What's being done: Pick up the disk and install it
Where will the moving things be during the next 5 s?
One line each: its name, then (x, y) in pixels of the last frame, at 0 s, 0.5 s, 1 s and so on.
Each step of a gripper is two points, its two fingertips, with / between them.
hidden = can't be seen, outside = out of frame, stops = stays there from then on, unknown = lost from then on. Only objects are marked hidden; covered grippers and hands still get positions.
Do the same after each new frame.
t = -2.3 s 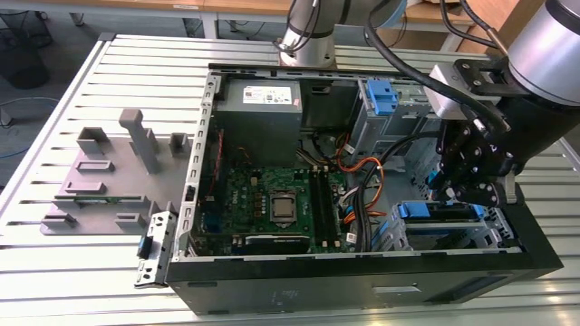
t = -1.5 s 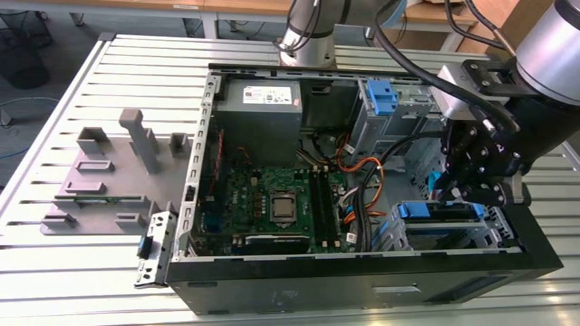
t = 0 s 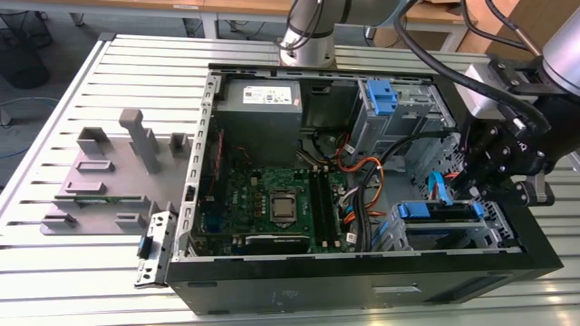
gripper: (459, 187)/(463, 197) (460, 186)/(464, 196) (461, 185)/(465, 195) (461, 185)/(465, 194) (463, 183)/(467, 193) (465, 180)/(470, 190) (468, 178)/(472, 187) stops

